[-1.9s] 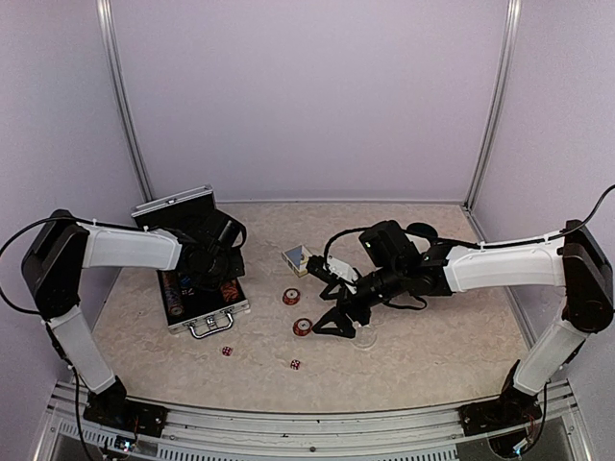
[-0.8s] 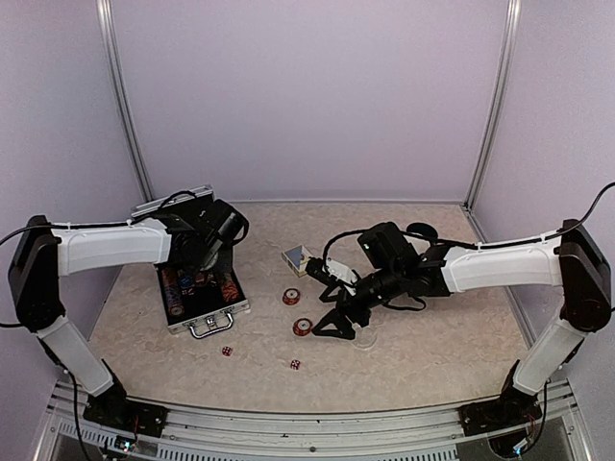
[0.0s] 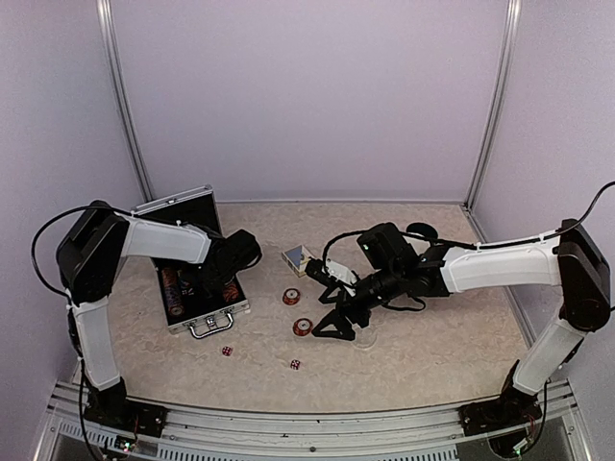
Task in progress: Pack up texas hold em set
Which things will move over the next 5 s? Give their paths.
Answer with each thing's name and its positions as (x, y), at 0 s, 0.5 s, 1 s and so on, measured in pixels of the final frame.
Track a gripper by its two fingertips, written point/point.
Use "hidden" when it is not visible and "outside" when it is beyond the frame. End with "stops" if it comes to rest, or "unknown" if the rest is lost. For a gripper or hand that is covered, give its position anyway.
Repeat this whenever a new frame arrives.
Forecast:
robot's left gripper: (190, 272)/(191, 273) (181, 269)/(188, 272) (184, 261)/(199, 266) (199, 256)/(225, 259) (219, 280)/(254, 285) (255, 319)/(288, 328) (290, 354)/(311, 362) (290, 363)/(305, 369) (294, 361)/(304, 365) (291, 362)/(298, 365) (279, 340)/(286, 343)
robot's right gripper: (314, 332)/(321, 301) (314, 332)/(321, 301) (314, 334)/(321, 302) (316, 332)/(325, 301) (329, 311)/(347, 284) (350, 284)/(373, 263) (350, 286)/(373, 265) (348, 286)/(370, 264) stops

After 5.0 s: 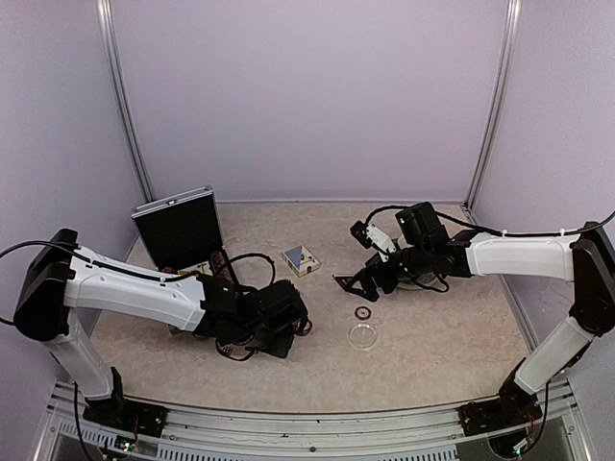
robot's left gripper: (277, 337)/(284, 339) (219, 299)/(226, 299) (201, 282)/(207, 280) (197, 279)/(203, 278) (194, 280)/(200, 279) (194, 282)/(200, 280) stops

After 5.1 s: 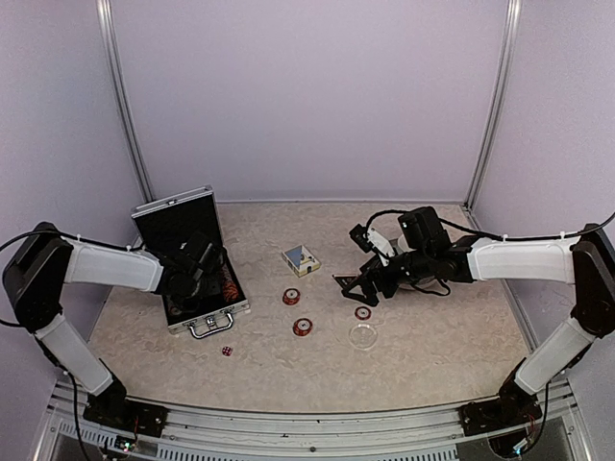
robot's left gripper: (199, 285)/(209, 283) (228, 311)/(245, 310) (223, 339)/(245, 340) (221, 346)/(237, 347) (224, 349)/(231, 350) (221, 322)/(228, 322) (202, 285)/(209, 283) stops

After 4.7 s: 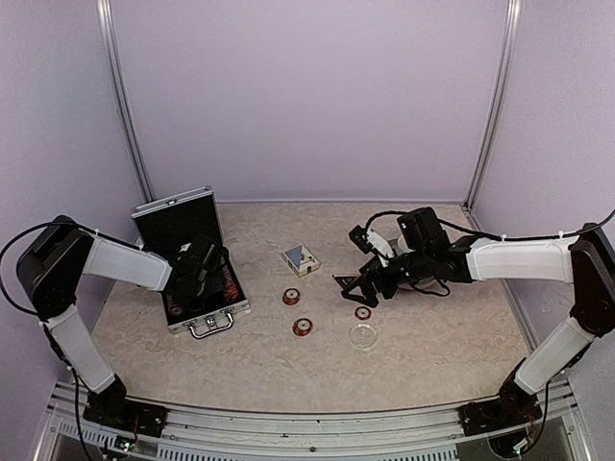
robot's left gripper: (202, 283)/(208, 281) (202, 283)/(208, 281) (199, 283)/(209, 281) (198, 272)/(208, 269) (212, 260)/(232, 255) (235, 264)/(267, 263) (220, 268)/(257, 267) (222, 266)/(259, 267) (222, 266)/(259, 268) (221, 266)/(258, 267) (215, 254)/(250, 256)
robot's right gripper: (343, 294)/(361, 272) (343, 295)/(361, 274) (343, 295)/(360, 274) (343, 296)/(360, 274) (346, 294)/(365, 274) (342, 280)/(368, 265) (299, 266)/(329, 252) (298, 270)/(327, 255) (293, 274)/(322, 259) (295, 275)/(316, 264) (312, 281)/(327, 266)

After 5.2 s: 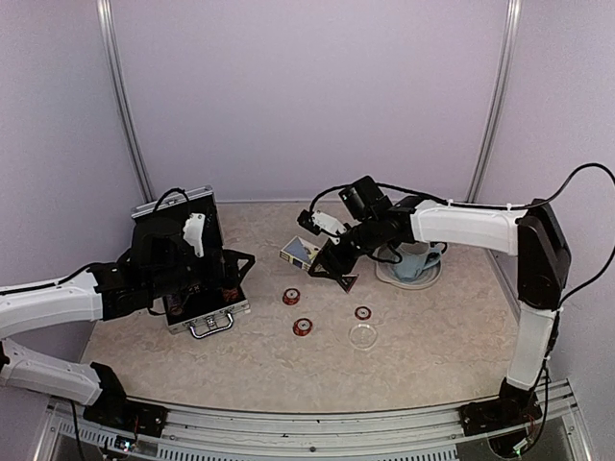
blue and yellow card box: (301, 254) (297, 277) (293, 297) (290, 300) (290, 301) (290, 301) (290, 301) (274, 297) (235, 286) (210, 285) (199, 289)
robot's left gripper: (221, 253)/(253, 259) (259, 268)/(280, 297) (265, 265)/(277, 305) (269, 276)/(274, 312) (275, 284)/(278, 314) (276, 285)/(278, 313) (276, 289)/(278, 310) (262, 286)/(266, 308) (214, 274)/(227, 294) (185, 276)/(199, 295) (181, 275)/(194, 293)
robot's right gripper: (310, 273)/(322, 256) (314, 299)/(315, 279) (311, 315)/(307, 293) (310, 318)/(305, 296) (310, 318)/(304, 296) (310, 318)/(304, 296) (310, 319)/(305, 297) (311, 313)/(307, 277) (322, 311)/(321, 278) (327, 322)/(322, 290) (327, 323)/(319, 291)

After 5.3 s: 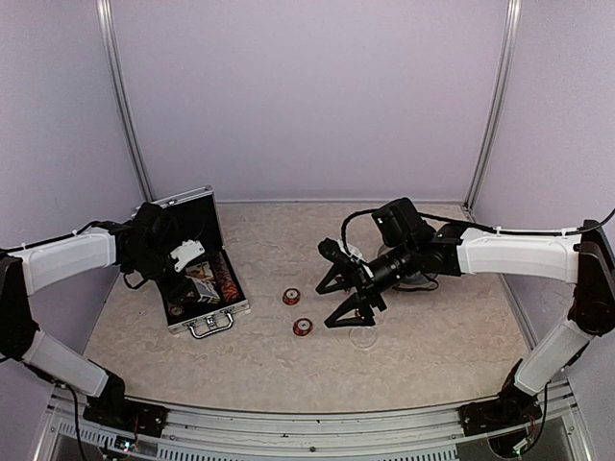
robot's left gripper: (186, 278)/(197, 297) (188, 280)/(198, 298) (191, 276)/(200, 293) (190, 278)/(198, 296) (190, 278)/(198, 295) (190, 279)/(197, 296) (187, 282)/(194, 301) (192, 284)/(198, 301) (192, 288)/(200, 309) (191, 287)/(201, 314) (193, 275)/(210, 301)

